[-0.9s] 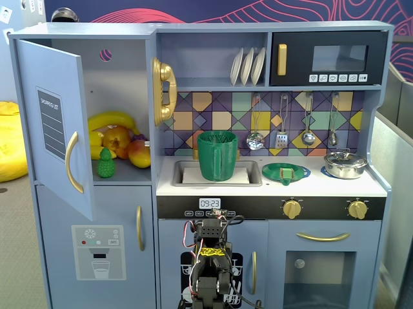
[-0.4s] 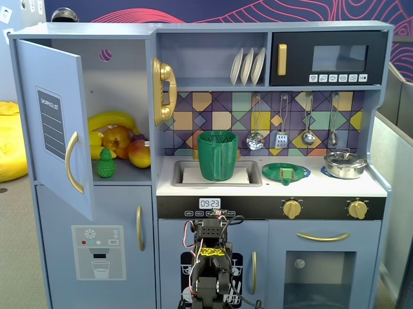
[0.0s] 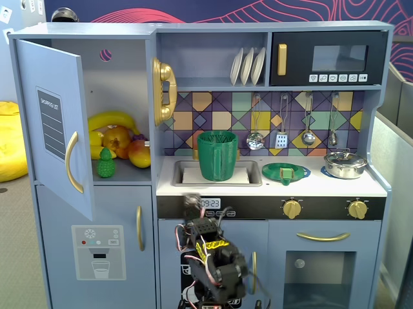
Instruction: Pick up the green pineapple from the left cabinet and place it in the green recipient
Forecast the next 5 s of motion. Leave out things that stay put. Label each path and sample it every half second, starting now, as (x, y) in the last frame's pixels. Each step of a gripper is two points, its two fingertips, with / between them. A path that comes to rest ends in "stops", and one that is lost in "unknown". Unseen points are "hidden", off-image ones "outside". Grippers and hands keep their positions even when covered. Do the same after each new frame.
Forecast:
green toy pineapple: (106, 164) (106, 164) (106, 164) (106, 164) (106, 164) (106, 163) (112, 161) (146, 150) (181, 136) (223, 111) hidden
gripper: (189, 251)/(189, 251) (147, 193)/(135, 199) (134, 172)/(117, 179) (121, 166)/(104, 174) (113, 161)/(97, 169) (112, 160)/(107, 163) (113, 159)/(108, 163) (123, 143)/(119, 148) (202, 132)/(196, 135) (234, 109)/(228, 110) (227, 114)/(222, 115)

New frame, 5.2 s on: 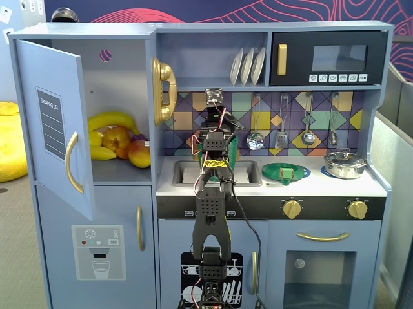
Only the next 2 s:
gripper: (228, 116)/(220, 117) (227, 115)/(204, 116) (220, 197)/(213, 198) (216, 278)/(216, 278) (221, 263)/(220, 263)

